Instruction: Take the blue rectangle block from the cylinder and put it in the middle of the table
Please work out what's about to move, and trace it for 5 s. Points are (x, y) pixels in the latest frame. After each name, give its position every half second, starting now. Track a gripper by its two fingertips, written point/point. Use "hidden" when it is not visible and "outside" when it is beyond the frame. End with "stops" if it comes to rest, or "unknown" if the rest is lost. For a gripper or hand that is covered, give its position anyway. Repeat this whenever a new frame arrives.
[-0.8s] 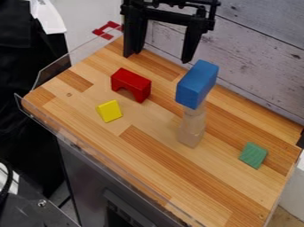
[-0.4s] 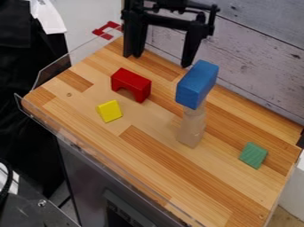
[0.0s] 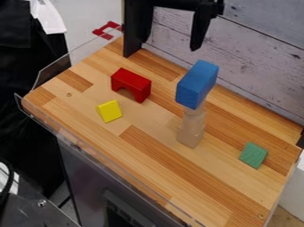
blue rectangular block: (197, 84) (197, 84) (197, 84) (197, 84) (197, 84) (198, 84) (178, 77) (153, 68) (140, 74) (157, 100) (155, 114)
black robot gripper: (143, 42)/(194, 50) (159, 51)/(210, 64) (165, 64)/(214, 78) (166, 77)/(212, 91) (170, 84)/(208, 95) (174, 91)/(205, 100) (155, 85)/(183, 93) (131, 76)/(158, 82) (117, 82)/(142, 87) (134, 107)/(159, 112) (133, 121)/(158, 126)

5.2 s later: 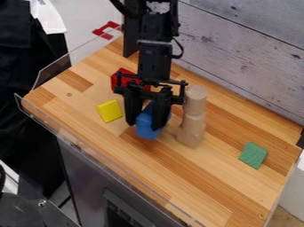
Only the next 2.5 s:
blue rectangular block: (153, 118) (147, 125) (147, 127) stops
black robot gripper: (131, 125)/(156, 130) (125, 133)/(150, 138) (124, 136)/(149, 140) (122, 99)/(161, 107) (124, 32)/(168, 42) (152, 49)/(194, 63)

